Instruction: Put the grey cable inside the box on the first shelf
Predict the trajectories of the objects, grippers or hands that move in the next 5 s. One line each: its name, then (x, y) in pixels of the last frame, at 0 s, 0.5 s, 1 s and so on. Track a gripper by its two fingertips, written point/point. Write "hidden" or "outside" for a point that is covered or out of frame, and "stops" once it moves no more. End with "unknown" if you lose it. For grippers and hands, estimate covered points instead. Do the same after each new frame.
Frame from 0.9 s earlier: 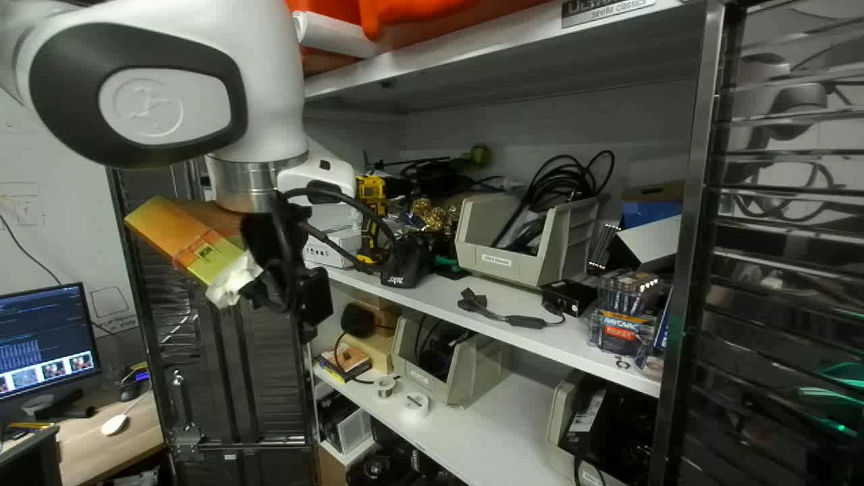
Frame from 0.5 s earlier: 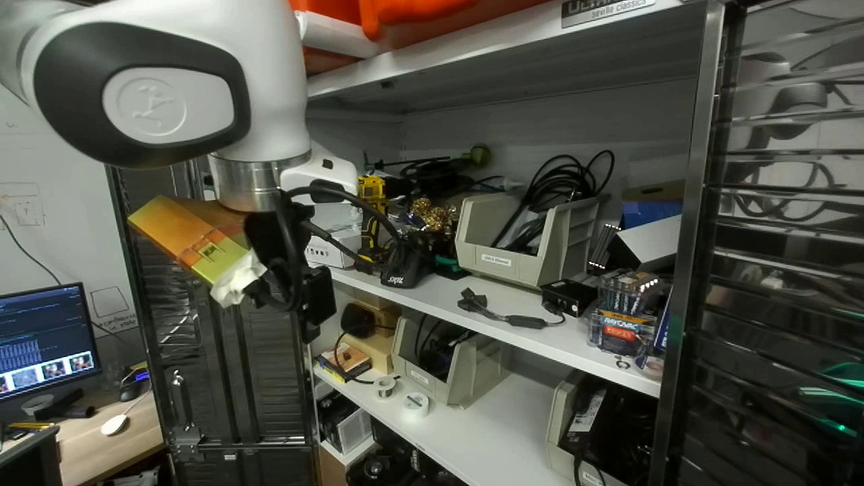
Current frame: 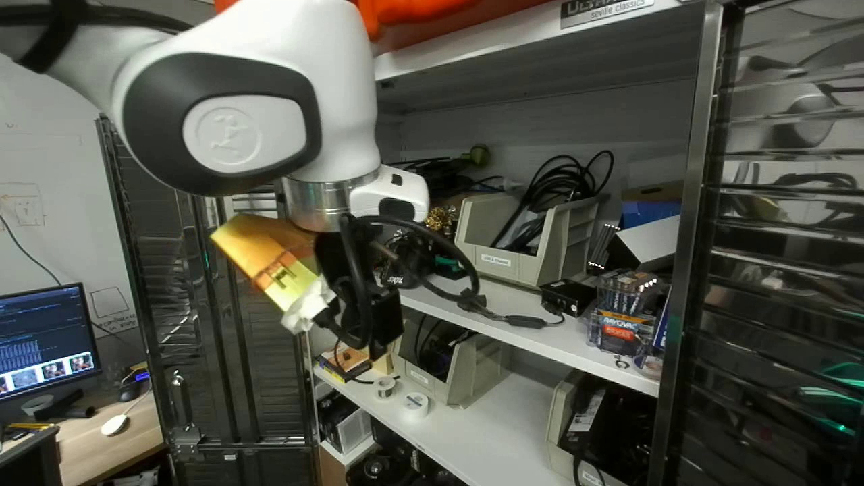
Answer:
grey cable: (505, 316) (505, 316) (505, 316) (505, 316) (505, 316) (505, 316) (503, 315) (499, 315) (490, 317) (478, 313) (476, 296)
gripper: (377, 353)/(333, 317) (463, 368)/(426, 329) (523, 330)/(490, 299) (552, 326)/(521, 296) (551, 324)/(523, 295) (537, 324)/(511, 297) (540, 330)/(515, 302) (540, 329)/(522, 310) (537, 327)/(526, 316) (519, 319)/(508, 310) (520, 284)/(507, 274)

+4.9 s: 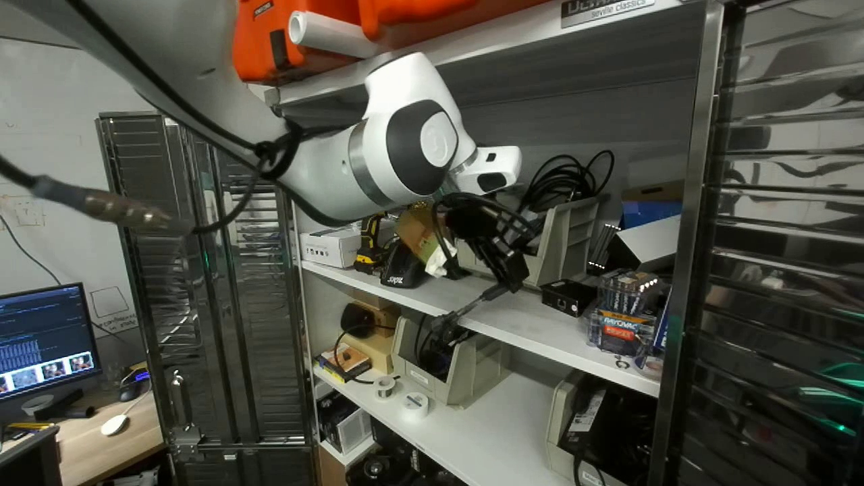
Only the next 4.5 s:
grey cable: (470, 306) (491, 267) (508, 219) (506, 211) (507, 211) (514, 222) (518, 232) stops
gripper: (518, 291)/(505, 282) (534, 246)/(521, 236) (519, 198)/(506, 191) (512, 176)/(499, 171) (520, 178)/(507, 176) (534, 175)/(516, 172) (530, 171)/(501, 161) (513, 189)/(482, 175) (470, 264)/(440, 244) (394, 316)/(369, 290)

